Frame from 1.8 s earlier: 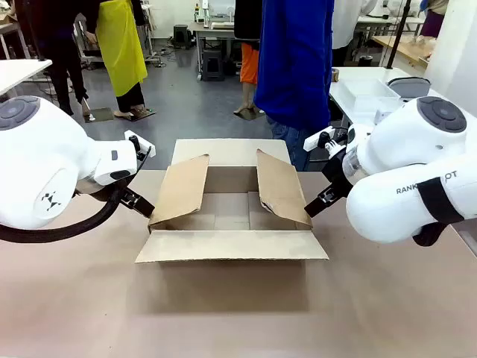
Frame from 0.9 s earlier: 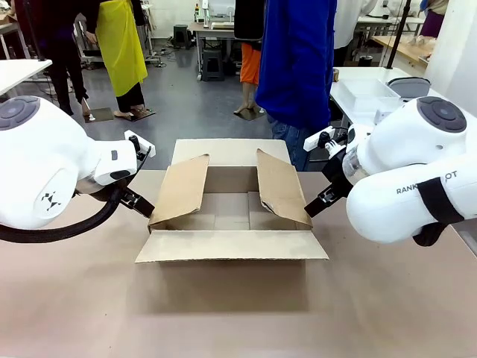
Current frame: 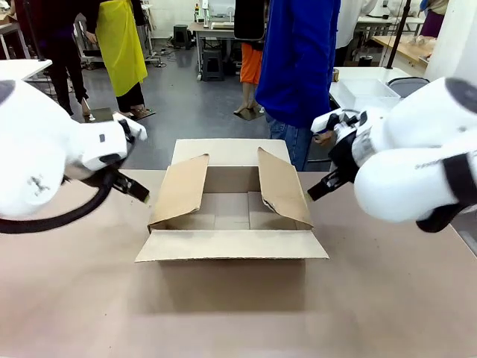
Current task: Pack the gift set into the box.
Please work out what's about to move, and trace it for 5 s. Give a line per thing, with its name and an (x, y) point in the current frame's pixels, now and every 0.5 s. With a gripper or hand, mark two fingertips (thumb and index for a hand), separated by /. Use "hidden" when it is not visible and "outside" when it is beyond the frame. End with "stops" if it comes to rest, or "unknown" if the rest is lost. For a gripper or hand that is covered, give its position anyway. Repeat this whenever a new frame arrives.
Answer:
hand on the left: (330, 140)/(323, 145) (331, 140)/(323, 145) (346, 112)/(340, 119) (404, 82)/(404, 89) outside outside outside outside outside outside outside
robot's left gripper: (144, 197)/(116, 182) (88, 152)/(67, 139) outside outside outside/(2, 198) (132, 182)/(125, 182) (153, 179)/(141, 181) (201, 186)/(174, 182) (216, 189)/(185, 185) (220, 192)/(187, 187) (205, 192)/(171, 180)
robot's right gripper: (336, 178)/(310, 193) (400, 150)/(375, 153) outside outside outside/(469, 161) (342, 177)/(325, 184) (324, 173)/(312, 190) (299, 149)/(286, 169) (300, 144)/(286, 164) (300, 147)/(287, 168) (301, 147)/(288, 168)

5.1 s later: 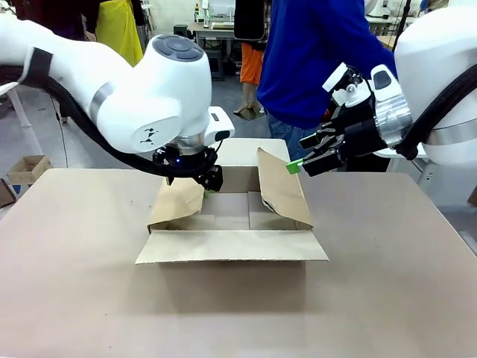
robot's left gripper: (206, 194)/(172, 182) (208, 200)/(174, 187) (197, 187)/(162, 175) (161, 172)/(123, 164) (142, 175)/(109, 175) stops
robot's right gripper: (301, 147)/(288, 168) (301, 147)/(288, 168) (301, 147)/(288, 168) (301, 147)/(288, 168) (301, 147)/(288, 168) (302, 147)/(289, 168) (282, 172)/(265, 191) (288, 145)/(259, 167) (296, 155)/(266, 179) (289, 189)/(255, 205) (295, 180)/(262, 195)

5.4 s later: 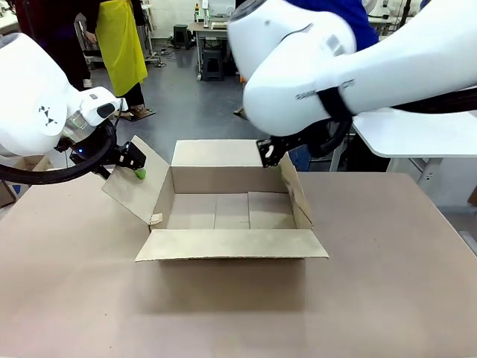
white plastic basket: hidden hidden (370, 91) (370, 90) (368, 78) (358, 78) (340, 94) (337, 102) (298, 100) (251, 150) (230, 197)
gray zippered pouch: hidden hidden hidden (376, 81) (377, 71) (374, 72) (359, 88) (352, 97) (305, 95) (253, 150) (232, 204)
white power strip: hidden hidden hidden hidden (356, 69) (347, 74) (327, 87) (322, 96) (279, 89) (230, 131) (209, 180)
black and red pen: hidden hidden hidden hidden hidden hidden hidden hidden hidden (205, 186) (207, 206)
hand on the left: outside outside (378, 84)/(385, 91) (378, 83)/(385, 90) (371, 69)/(379, 78) (346, 69)/(357, 79) (318, 84)/(326, 93) (309, 91)/(315, 102) (261, 82)/(255, 95) (205, 127)/(192, 138) (193, 168)/(172, 180)
hand on the right: outside outside (353, 75)/(361, 78) (351, 74)/(360, 77) (352, 62)/(361, 63) (360, 59)/(371, 60) (358, 72)/(369, 76) (364, 80)/(373, 84) (339, 83)/(345, 90) (303, 132)/(310, 140) (283, 169)/(297, 185)
robot's right gripper: (321, 156)/(285, 169) (361, 164)/(321, 165) (377, 183)/(341, 176) (377, 178)/(340, 173) stops

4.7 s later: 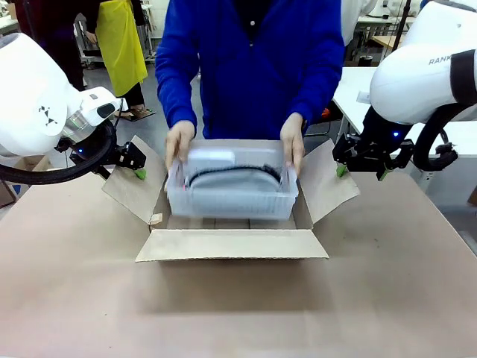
brown cardboard box: (231, 209) (231, 209) (231, 209) (231, 209) (231, 209) (231, 209) (231, 209) (231, 210) (231, 213) (231, 218) (232, 221)
white plastic basket: (232, 184) (230, 205) (230, 205) (230, 205) (230, 205) (230, 205) (230, 205) (230, 205) hidden hidden hidden
gray zippered pouch: (234, 187) (231, 216) (231, 216) (231, 216) (231, 216) (231, 216) (231, 216) (231, 216) hidden hidden hidden
white power strip: (211, 162) (208, 192) (208, 192) (208, 192) (208, 192) (208, 192) (208, 192) (208, 192) hidden hidden hidden
black and red pen: (205, 186) (208, 219) (208, 219) (208, 219) (208, 219) (208, 219) hidden hidden hidden hidden hidden
hand on the left: (183, 160)/(170, 169) (199, 172)/(174, 187) outside outside (180, 166)/(175, 173) (114, 157)/(133, 175) (182, 167)/(184, 187) (178, 213)/(143, 239) (175, 204)/(170, 222) (185, 204)/(170, 227) (196, 186)/(177, 201)
hand on the right: (288, 163)/(297, 172) (280, 172)/(297, 193) outside outside (309, 154)/(313, 163) (332, 136)/(326, 169) (294, 143)/(285, 167) (278, 171)/(290, 178) (276, 174)/(306, 179) (274, 181)/(289, 181) (271, 192)/(289, 201)
robot's left gripper: (142, 176)/(110, 177) (142, 176)/(110, 177) (134, 154)/(104, 160) (62, 114)/(60, 140) (57, 123)/(57, 150) stops
robot's right gripper: (378, 178)/(340, 173) (378, 178)/(340, 173) (377, 158)/(343, 144) (435, 126)/(433, 84) (429, 124)/(423, 84) stops

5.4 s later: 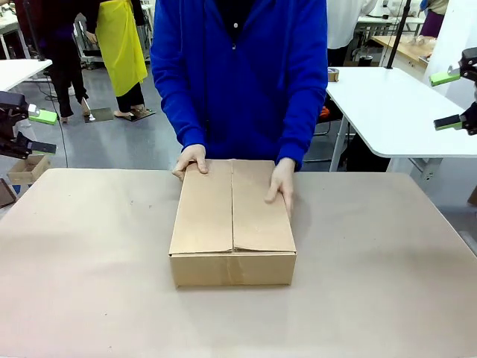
hand on the left: (205, 172)/(182, 180) (205, 172)/(182, 183) (205, 172)/(182, 186) (205, 172)/(182, 186) (206, 172)/(182, 186) (206, 172)/(182, 186) (207, 171)/(184, 183) (213, 165)/(197, 175) (219, 160)/(209, 167) (231, 157)/(226, 161) (266, 160)/(260, 165)
hand on the right: (268, 201)/(289, 217) (266, 183)/(285, 199) (265, 169)/(282, 185) (265, 169)/(282, 185) (265, 169)/(281, 183) (265, 169)/(282, 183) (264, 168)/(281, 182) (264, 163)/(276, 174) (263, 159)/(271, 167) (271, 146)/(276, 150) (314, 94)/(323, 101)
robot's left gripper: (55, 121)/(55, 148) (69, 119)/(69, 143) (172, 142)/(163, 135) (177, 148)/(168, 136) (198, 209)/(202, 179) (211, 217)/(211, 188) (209, 221)/(207, 195) stops
robot's right gripper: (433, 125)/(427, 84) (411, 126)/(408, 87) (293, 162)/(307, 149) (291, 171)/(307, 164) (268, 193)/(286, 214) (261, 188)/(270, 209) (261, 188)/(265, 209) (259, 191)/(263, 213) stops

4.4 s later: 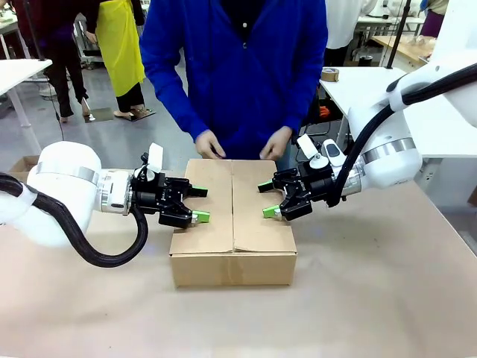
roll of brown tape: (329, 75) (329, 75) (333, 74) (325, 72) (284, 89) (244, 106) (237, 110) (240, 123) (237, 131) (234, 134) (231, 139)
hand on the left: (224, 156)/(219, 160) (259, 160)/(253, 165) (287, 148)/(279, 153) (314, 86)/(312, 92) (282, 73)/(285, 78) (219, 60)/(218, 65) (213, 84)/(206, 90) (240, 221)/(233, 230) (241, 270)/(234, 278) (253, 271)/(237, 278) (267, 261)/(241, 276)
hand on the right: (262, 156)/(267, 160) (305, 104)/(314, 111) (329, 75)/(337, 82) (326, 69)/(326, 77) (284, 79)/(285, 89) (241, 88)/(247, 101) (238, 92)/(244, 109) (238, 111)/(249, 126) (235, 123)/(234, 129) (231, 127)/(222, 129) (229, 133)/(221, 134)

